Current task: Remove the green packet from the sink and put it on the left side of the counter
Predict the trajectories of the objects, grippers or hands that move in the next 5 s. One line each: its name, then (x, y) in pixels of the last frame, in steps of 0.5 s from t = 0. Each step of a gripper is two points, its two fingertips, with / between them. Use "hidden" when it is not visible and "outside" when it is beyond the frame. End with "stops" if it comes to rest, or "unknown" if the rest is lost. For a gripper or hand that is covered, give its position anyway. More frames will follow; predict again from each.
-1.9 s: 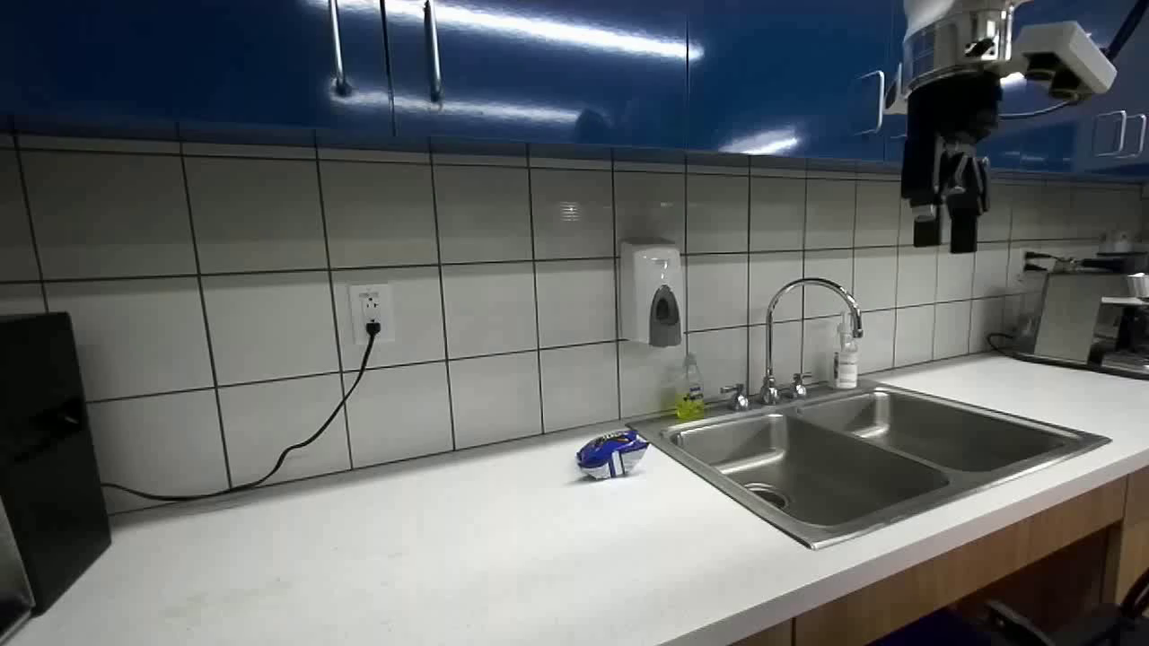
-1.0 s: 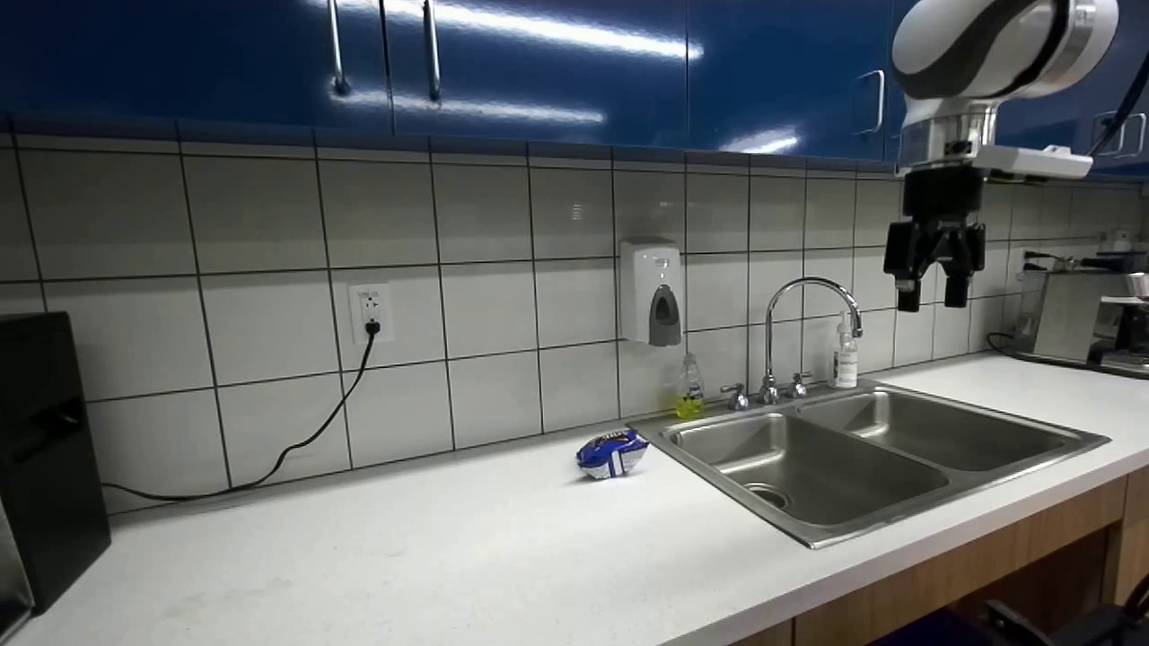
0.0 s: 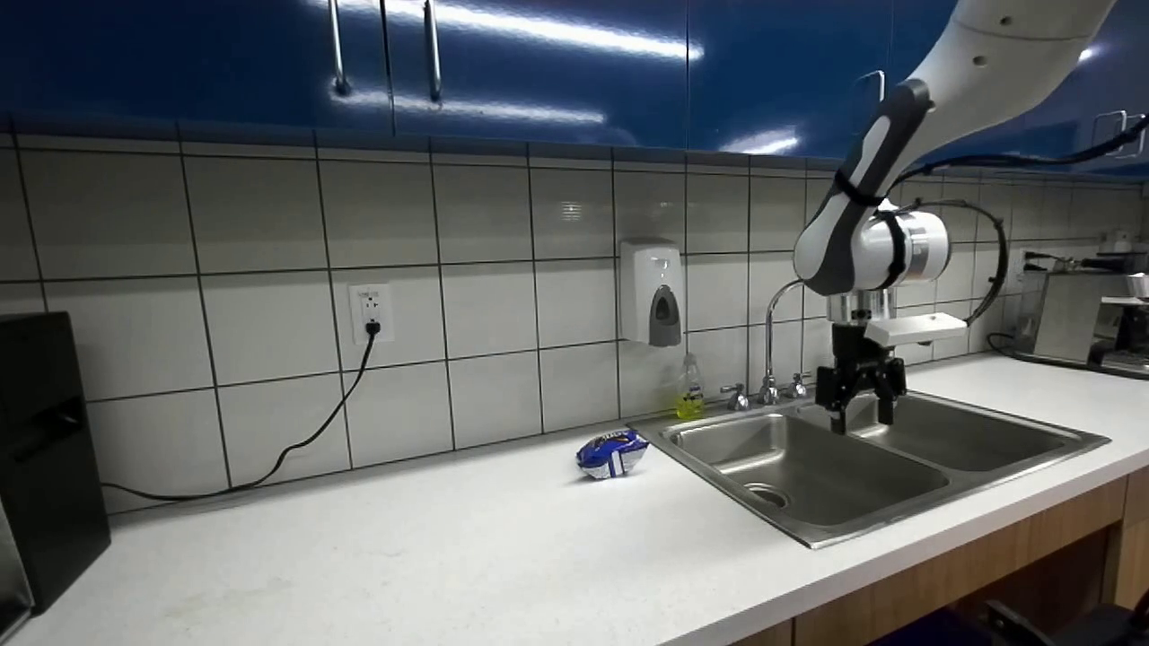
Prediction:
gripper: (883, 422)/(843, 433) (861, 459)/(824, 472) (853, 482)/(816, 496) (848, 485)/(812, 499) (848, 486)/(812, 500) (845, 490)/(808, 504) (836, 498)/(799, 512) (831, 505)/(794, 520) (830, 505)/(794, 520) (824, 502)/(797, 522) (809, 508)/(795, 529)

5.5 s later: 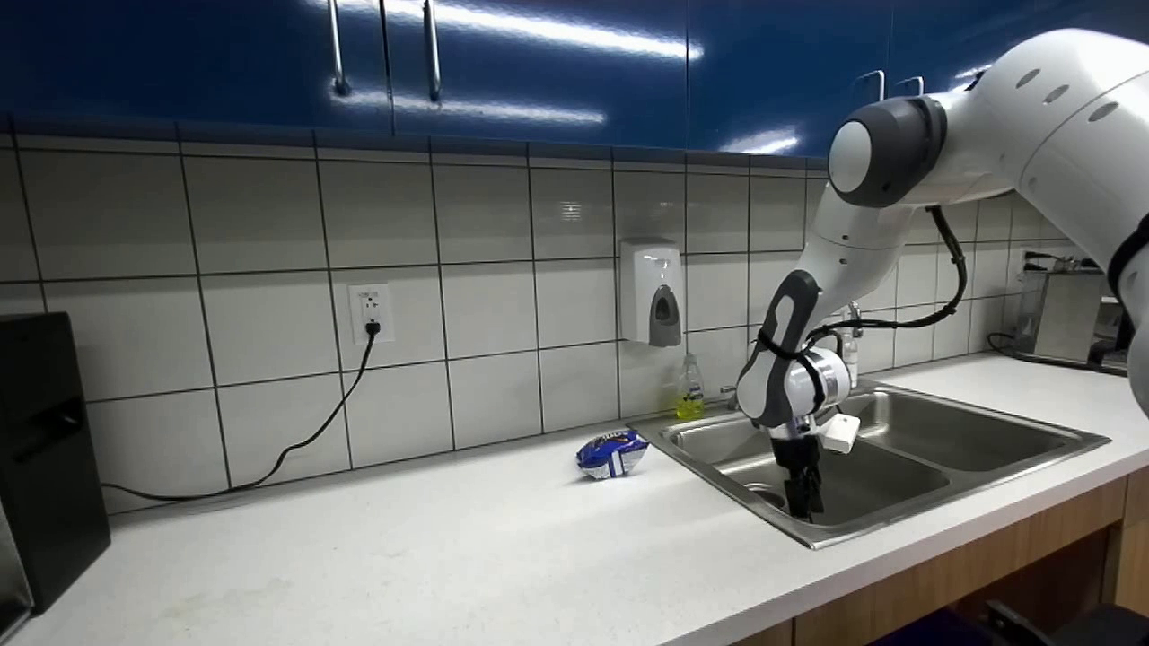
gripper: (816, 512)/(811, 534) (812, 511)/(813, 534) (806, 515)/(808, 537) (811, 521)/(813, 543) (809, 520)/(809, 543) (806, 520)/(803, 541) (806, 519)/(804, 541) (806, 520)/(804, 542) (806, 525)/(804, 545) (806, 536)/(805, 546) (805, 535)/(804, 545)

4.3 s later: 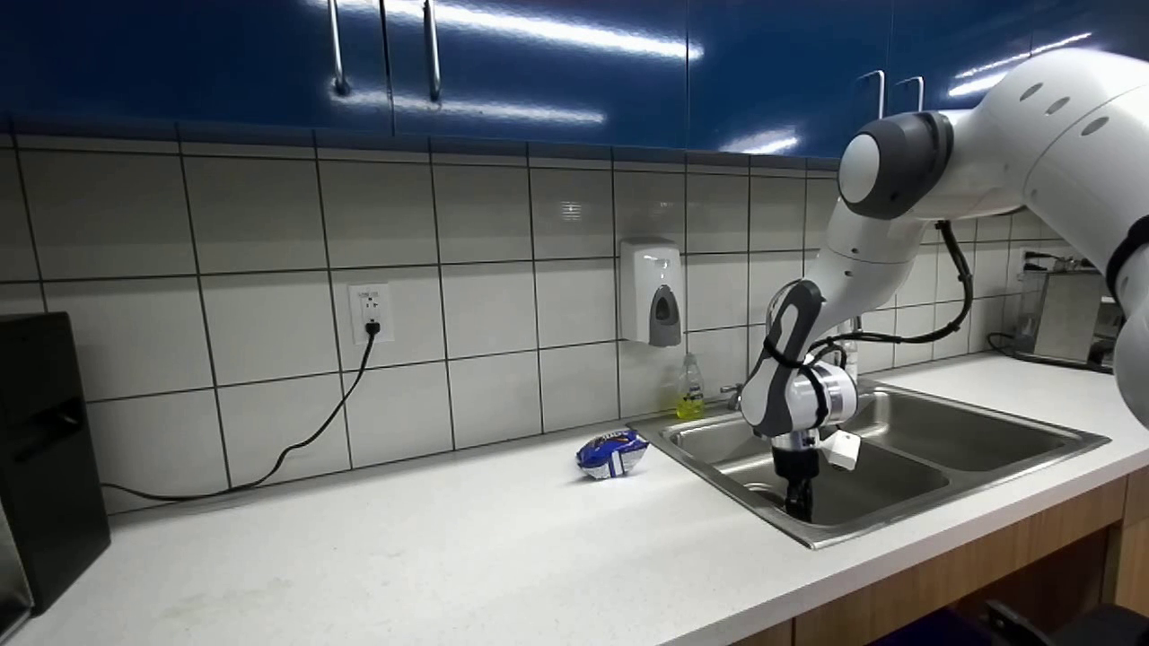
green snack packet: hidden hidden (793, 524) (790, 497) (785, 480) (780, 464) (759, 473) (732, 489) (710, 508) (696, 519) (693, 528)
gripper: (806, 534)/(805, 547) (806, 536)/(804, 546) (802, 522)/(800, 532) (798, 493)/(794, 502) (798, 470)/(793, 479) (792, 459)/(788, 468) (769, 460)/(767, 472) (740, 482)/(740, 496) (721, 503)/(718, 518) (704, 511)/(692, 524) (703, 523)/(688, 535)

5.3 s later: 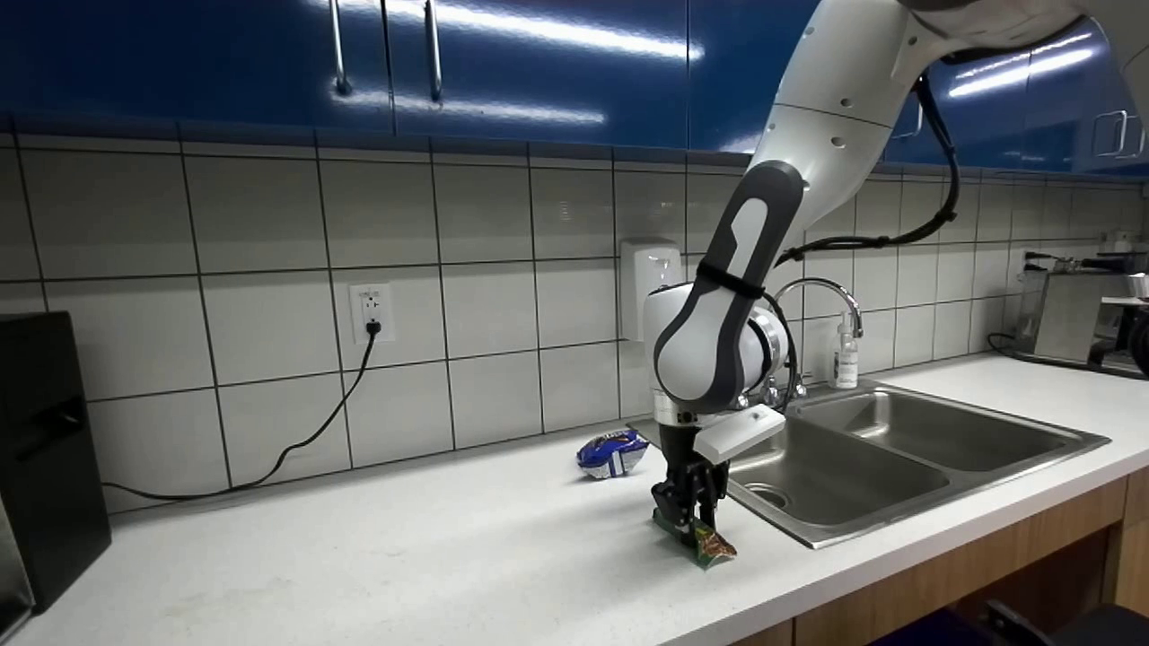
gripper: (706, 530)/(690, 543) (710, 527)/(687, 544) (712, 508)/(675, 534) (705, 478)/(666, 501) (721, 472)/(680, 493) (745, 479)/(698, 500) (764, 489)/(715, 510) (777, 497)/(727, 518) (775, 493)/(724, 514) (775, 497)/(722, 516) (782, 505)/(726, 522)

